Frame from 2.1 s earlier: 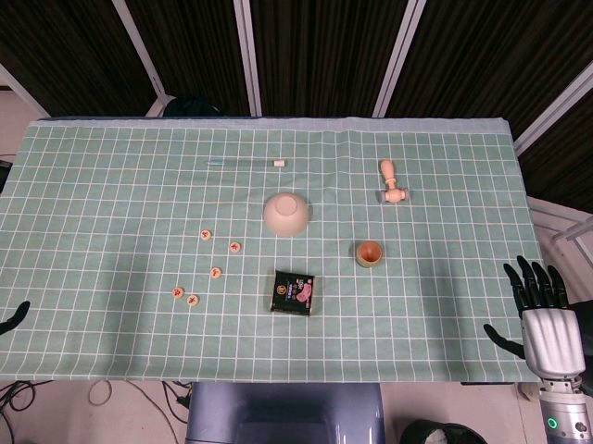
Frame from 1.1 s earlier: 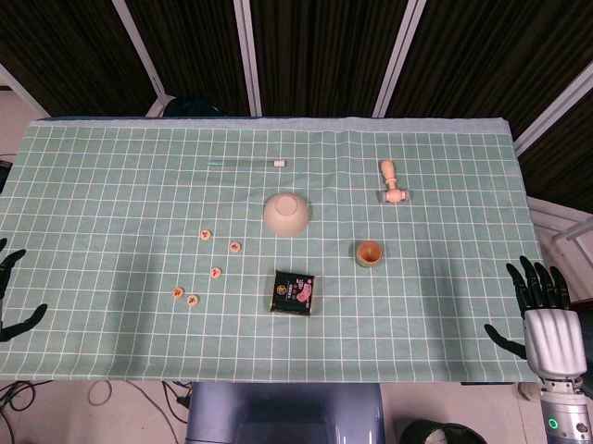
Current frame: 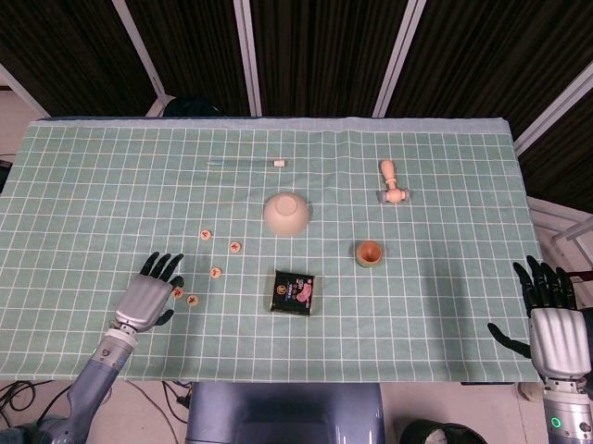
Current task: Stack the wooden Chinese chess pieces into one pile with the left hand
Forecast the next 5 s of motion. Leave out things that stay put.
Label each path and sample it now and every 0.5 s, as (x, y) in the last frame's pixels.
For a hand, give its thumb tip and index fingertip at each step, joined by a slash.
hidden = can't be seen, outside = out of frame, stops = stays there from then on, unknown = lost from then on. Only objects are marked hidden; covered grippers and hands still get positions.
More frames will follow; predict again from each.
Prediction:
round wooden chess piece: (193, 300) (193, 300) (193, 300) (192, 297) (195, 286) (208, 270) (215, 273) hidden hidden (215, 271) (215, 271)
left robot hand: (171, 312)/(181, 282) (185, 310)/(193, 286) (190, 309)/(197, 290) (191, 305)/(197, 289) (195, 293)/(200, 277) (207, 277)/(213, 260) (214, 279)/(222, 263) (214, 279)/(223, 263) (213, 278)/(222, 262) (212, 278)/(221, 262) (209, 276)/(217, 259)
right robot hand: (489, 324)/(515, 263) (491, 324)/(517, 263) (492, 323)/(518, 262) (492, 322)/(520, 261) (493, 321)/(521, 260) (492, 320)/(521, 259) (493, 318)/(523, 258) stops
human hand: outside outside outside outside outside (583, 240)/(588, 247) (585, 240)/(589, 248) outside outside (585, 206)/(589, 219) (555, 203)/(565, 207)

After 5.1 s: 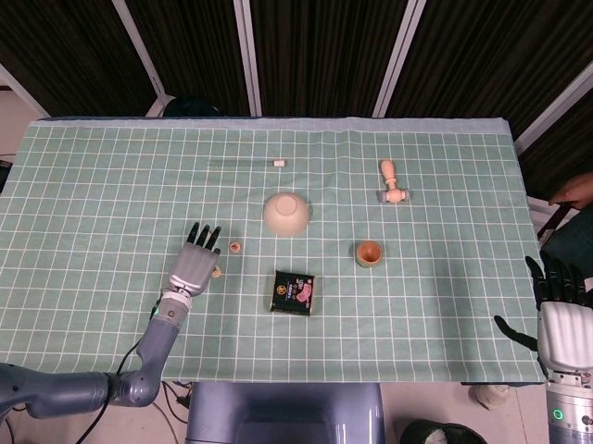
left robot hand: (208, 276)/(217, 258) (210, 277)/(219, 260) (211, 277)/(220, 261) (211, 277)/(219, 260) (215, 270)/(225, 243) (227, 260)/(236, 230) (237, 258)/(244, 234) (236, 257)/(243, 237) (233, 255)/(240, 238) (233, 255)/(239, 238) (228, 257)/(235, 239)
human hand: (550, 203)/(562, 205) (552, 202)/(559, 211) (539, 209)/(551, 212) (551, 200)/(560, 206) (556, 191)/(564, 198) (551, 195)/(556, 203) (550, 203)/(555, 212) (570, 205)/(567, 216) (556, 202)/(564, 207) (551, 203)/(563, 206) (551, 202)/(563, 206)

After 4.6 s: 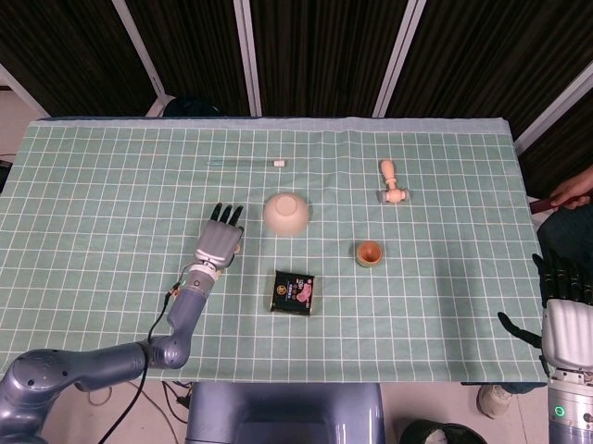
round wooden chess piece: (235, 247) (230, 250) (214, 264) (213, 269) stops
left robot hand: (233, 255)/(239, 238) (227, 257)/(234, 240) (210, 270)/(218, 252) (210, 276)/(219, 258) (212, 276)/(221, 257) (193, 257)/(201, 232) (184, 244)/(190, 217) (193, 242)/(198, 218) (201, 243)/(206, 223) stops
human hand: (551, 203)/(563, 206) (550, 202)/(563, 205) (551, 201)/(563, 204) (552, 203)/(564, 206) (550, 202)/(562, 204) (548, 192)/(553, 199) (545, 185)/(546, 196) (547, 191)/(548, 202) stops

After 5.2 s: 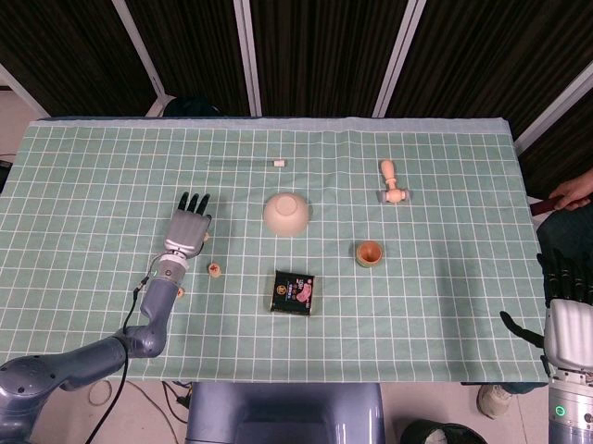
round wooden chess piece: (204, 236) (208, 235) (210, 249) (212, 262) (214, 267) stops
left robot hand: (202, 243)/(208, 226) (206, 243)/(212, 225) (208, 256)/(214, 239) (209, 269)/(218, 251) (211, 274)/(221, 256) (210, 274)/(220, 257) (211, 274)/(221, 257) (211, 274)/(221, 256) (188, 273)/(196, 251) (169, 299)/(178, 278) (172, 301)/(181, 281)

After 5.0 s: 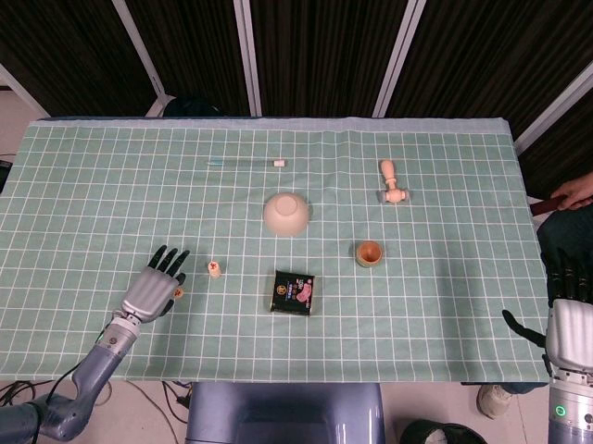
round wooden chess piece: (178, 292) (178, 292) (178, 293) (180, 293) (179, 290) (187, 274) (207, 263) (214, 262) stops
left robot hand: (172, 301)/(181, 281) (173, 301)/(183, 283) (174, 301)/(183, 284) (175, 301)/(184, 284) (174, 297)/(184, 281) (183, 281)/(191, 264) (203, 270)/(212, 252) (210, 270)/(221, 252) stops

